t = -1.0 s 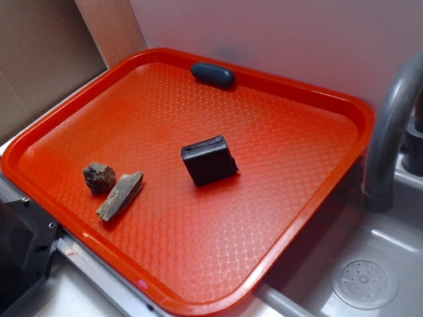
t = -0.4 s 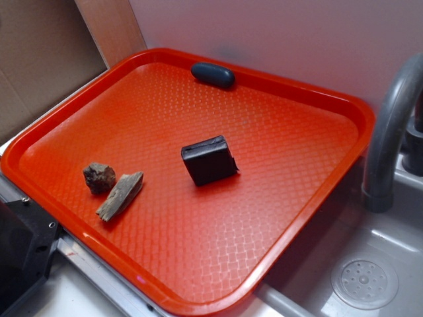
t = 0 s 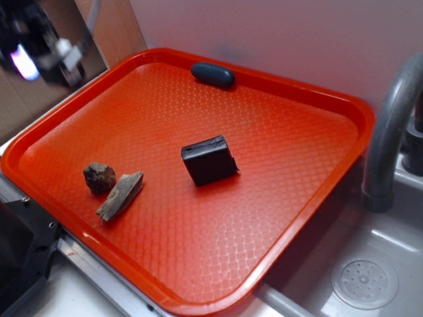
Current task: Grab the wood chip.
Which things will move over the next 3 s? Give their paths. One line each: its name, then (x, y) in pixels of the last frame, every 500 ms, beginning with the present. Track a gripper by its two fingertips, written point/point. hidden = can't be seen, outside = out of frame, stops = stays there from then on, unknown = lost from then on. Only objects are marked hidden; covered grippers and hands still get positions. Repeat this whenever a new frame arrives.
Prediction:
wood chip: (121, 195) (121, 195) (121, 195) (119, 191) (111, 167) (103, 144) (98, 130)
dark rough rock: (99, 178) (99, 178) hidden hidden hidden hidden (113, 178)
robot's right gripper: (44, 72)/(80, 80) (92, 159)/(128, 174) (94, 198)/(134, 207) (118, 209)/(157, 221) (132, 211)/(160, 222) (131, 208)/(153, 218) (84, 88)/(103, 90)

